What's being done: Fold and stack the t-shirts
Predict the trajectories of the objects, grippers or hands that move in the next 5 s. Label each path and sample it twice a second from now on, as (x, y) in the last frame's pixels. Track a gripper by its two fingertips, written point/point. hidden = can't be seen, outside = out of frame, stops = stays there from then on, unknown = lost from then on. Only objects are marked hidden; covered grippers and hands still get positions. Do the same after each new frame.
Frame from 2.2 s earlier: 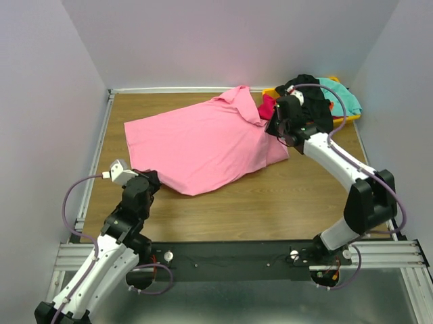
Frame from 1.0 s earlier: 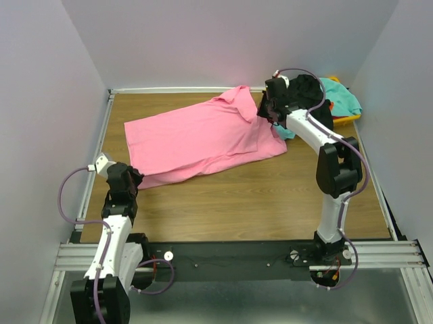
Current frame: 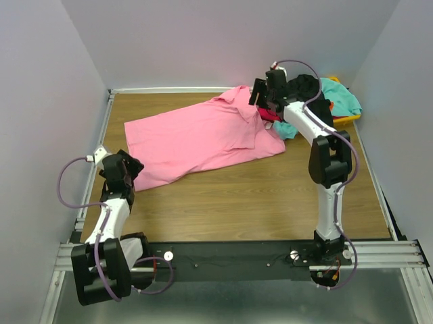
robot's left gripper: (126, 171)/(137, 160) (121, 166)/(134, 154) (123, 166)/(137, 154) (123, 165)/(137, 154) (124, 165)/(137, 154) (124, 166)/(138, 155) (124, 166)/(138, 155) (140, 161)/(156, 152) (144, 163)/(160, 154) (144, 163)/(159, 154) (153, 163)/(168, 155)
robot's right gripper: (251, 101)/(265, 104) (250, 124)/(265, 127) (250, 137)/(258, 139) (249, 143)/(256, 144) (250, 146)/(250, 146) (242, 132)/(242, 132) (219, 127)/(230, 129) (244, 136)/(260, 138) (272, 141)/(288, 147) (276, 146)/(287, 150) (286, 151)/(286, 151)

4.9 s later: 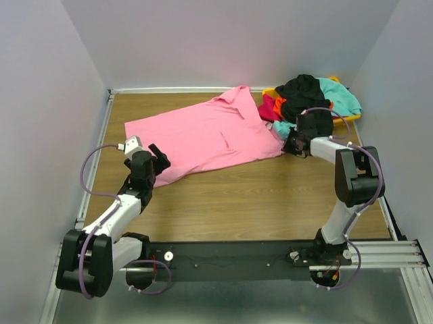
robot's left gripper: (149, 163)/(165, 155) (158, 166)/(174, 157) (140, 165)/(152, 156) (137, 175)/(148, 164) (138, 171)/(143, 166) (141, 163)/(141, 163) (133, 164)/(133, 164) (125, 166)/(125, 166) (121, 165)/(122, 165) (124, 151)/(139, 140) (180, 139)/(198, 135)
robot's right gripper: (284, 150)/(284, 150) (292, 151)/(292, 151) (290, 151)/(290, 151) (286, 149)/(286, 149) (285, 149)/(285, 149) (285, 150)/(285, 150) (285, 151)/(285, 151) (280, 155)/(280, 155) (282, 159)/(283, 159) (272, 152)/(288, 156) (257, 151)/(271, 153)

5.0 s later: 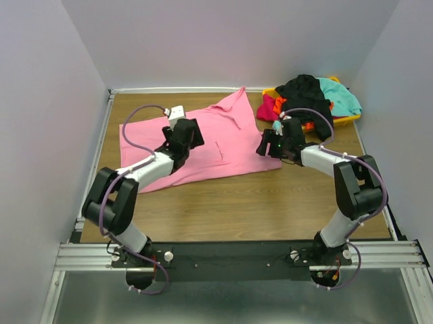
pink t-shirt: (198, 146) (198, 146) (201, 147) (205, 151) (208, 155) (208, 155) (209, 161) (209, 167) stops
robot's left gripper: (180, 139)/(198, 135) (191, 156)/(208, 153) (191, 161)/(208, 158) (196, 171)/(213, 168) (197, 159)/(215, 156) (197, 165)/(214, 163) (194, 173)/(211, 170) (193, 178)/(211, 175) (169, 163)/(186, 157) (172, 166)/(188, 160) (183, 181)/(199, 173)
robot's right gripper: (257, 151)/(271, 153) (255, 156)/(269, 158) (257, 163)/(271, 166) (258, 177)/(273, 180) (257, 164)/(273, 167) (256, 167)/(272, 170) (260, 176)/(276, 179) (259, 183)/(275, 186) (250, 164)/(267, 167) (246, 168)/(262, 170) (246, 168)/(262, 170)

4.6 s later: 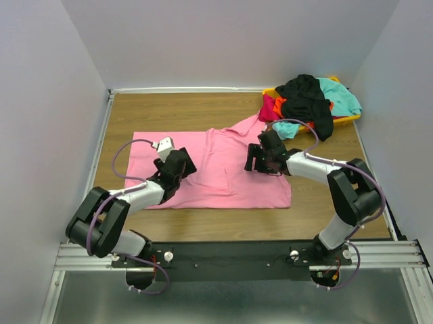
pink t-shirt: (209, 168) (210, 168) (211, 169) (216, 172) (218, 177) stops
robot's left gripper: (175, 169)/(191, 162) (185, 183)/(201, 175) (191, 182)/(206, 174) (199, 188)/(214, 179) (191, 190)/(208, 179) (139, 136)/(157, 124) (141, 131)/(157, 124) (141, 139)/(151, 135) (141, 140)/(149, 137) (142, 138)/(148, 136) (145, 138)/(145, 138)
robot's right gripper: (246, 168)/(262, 170) (246, 168)/(262, 170) (246, 169)/(263, 171) (250, 174)/(266, 176) (255, 179)/(272, 181) (244, 137)/(261, 140) (258, 124)/(273, 129) (255, 125)/(269, 129) stops

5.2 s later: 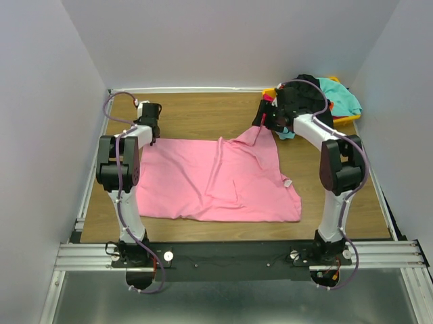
pink t-shirt: (216, 179) (216, 179) (216, 180) (215, 176) (211, 167) (209, 162) (209, 163) (210, 161) (210, 159) stops
robot's left gripper: (145, 139)/(145, 139) (140, 143)/(140, 143) (140, 144)/(140, 144) (134, 144)/(134, 144) (129, 126)/(129, 126) (127, 127)/(127, 127) (127, 129)/(127, 129) (127, 129)/(127, 129) (125, 130)/(125, 130) stops
robot's right gripper: (253, 124)/(267, 128) (249, 125)/(261, 128) (251, 126)/(254, 127) (252, 121)/(252, 121) (251, 96)/(251, 96) (253, 115)/(253, 115) (258, 118)/(258, 118) (251, 98)/(251, 98) (247, 90)/(247, 90) (244, 89)/(244, 89) (241, 109)/(258, 109)

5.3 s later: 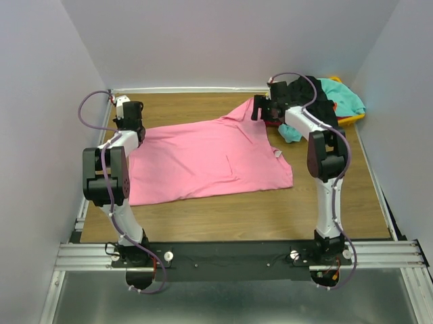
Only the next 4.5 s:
robot's right gripper: (252, 119)/(268, 120) (256, 127)/(269, 128) (259, 125)/(268, 126) (259, 127)/(265, 128) (262, 126)/(262, 126) (263, 109)/(263, 109) (258, 109)/(272, 111) (247, 90)/(260, 91) (239, 102)/(251, 104) (233, 104)/(243, 105)

